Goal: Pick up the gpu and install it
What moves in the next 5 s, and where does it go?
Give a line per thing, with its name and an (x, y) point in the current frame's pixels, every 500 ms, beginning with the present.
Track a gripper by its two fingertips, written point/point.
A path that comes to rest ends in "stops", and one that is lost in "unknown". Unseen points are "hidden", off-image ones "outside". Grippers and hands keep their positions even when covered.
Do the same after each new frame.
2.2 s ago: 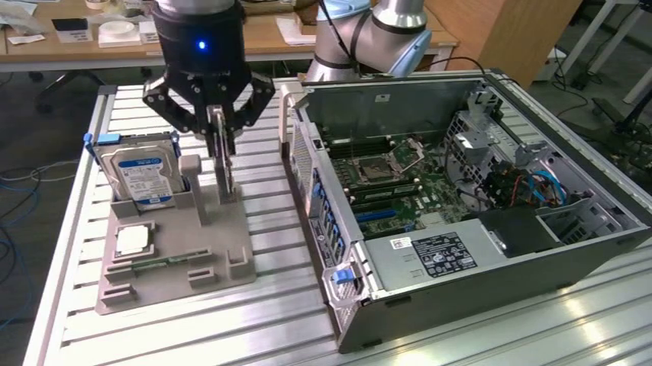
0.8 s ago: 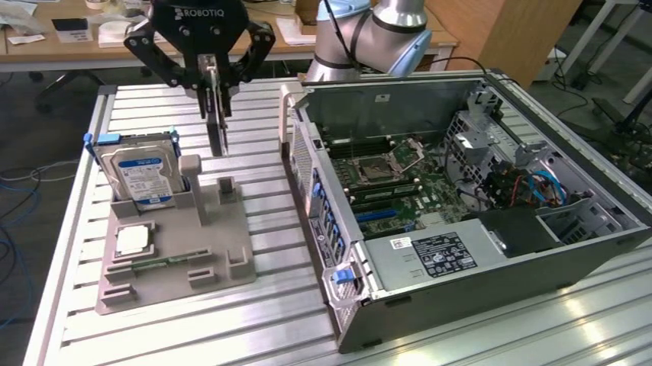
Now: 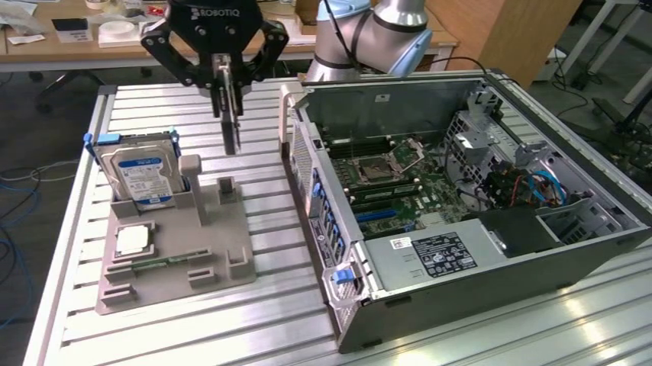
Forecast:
graphics card: (227, 105) (236, 104) (247, 104) (261, 103) (275, 103) (285, 102) (294, 102) (307, 101) (321, 100) (335, 100) (346, 99)
gripper: (234, 111)/(217, 112) (246, 110)/(229, 111) (250, 110)/(233, 111) (259, 109)/(243, 110) (277, 108)/(261, 109) (286, 107)/(271, 108) (294, 107)/(279, 108) (304, 106)/(289, 107) (318, 105)/(303, 106) (330, 104)/(316, 105) (341, 104)/(327, 105)

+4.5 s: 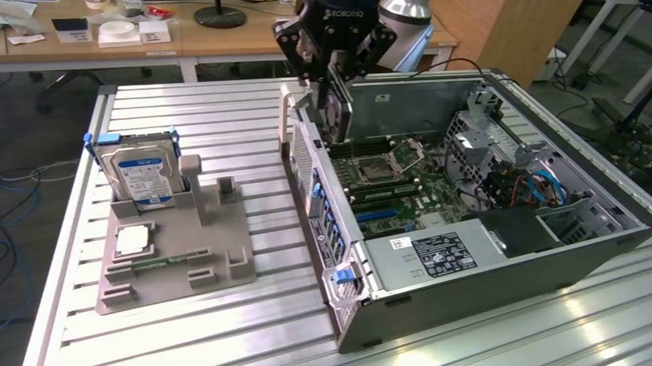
graphics card: (335, 100) (346, 99) (357, 99) (367, 98) (378, 97) (388, 96) (399, 96) (408, 95) (416, 95) (424, 94) (433, 93)
gripper: (330, 104)/(316, 105) (341, 104)/(327, 105) (352, 103)/(339, 104) (362, 103)/(348, 103) (371, 102)/(358, 103) (381, 101)/(368, 102) (391, 101)/(379, 101) (401, 100)/(389, 101) (408, 100)/(395, 100) (417, 99)/(405, 100) (426, 98)/(414, 99)

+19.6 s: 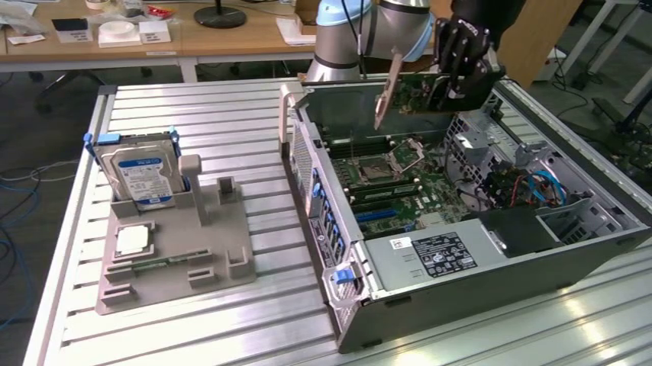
graphics card: (442, 93) (441, 94) (441, 96) (440, 98) (439, 99) (438, 101) (438, 103) (437, 105) (436, 107) (435, 108) (434, 112)
gripper: (437, 101)/(442, 109) (437, 103)/(442, 111) (435, 105)/(440, 113) (434, 106)/(440, 114) (435, 107)/(440, 115) (435, 109)/(440, 117) (434, 110)/(439, 119) (433, 113)/(438, 121) stops

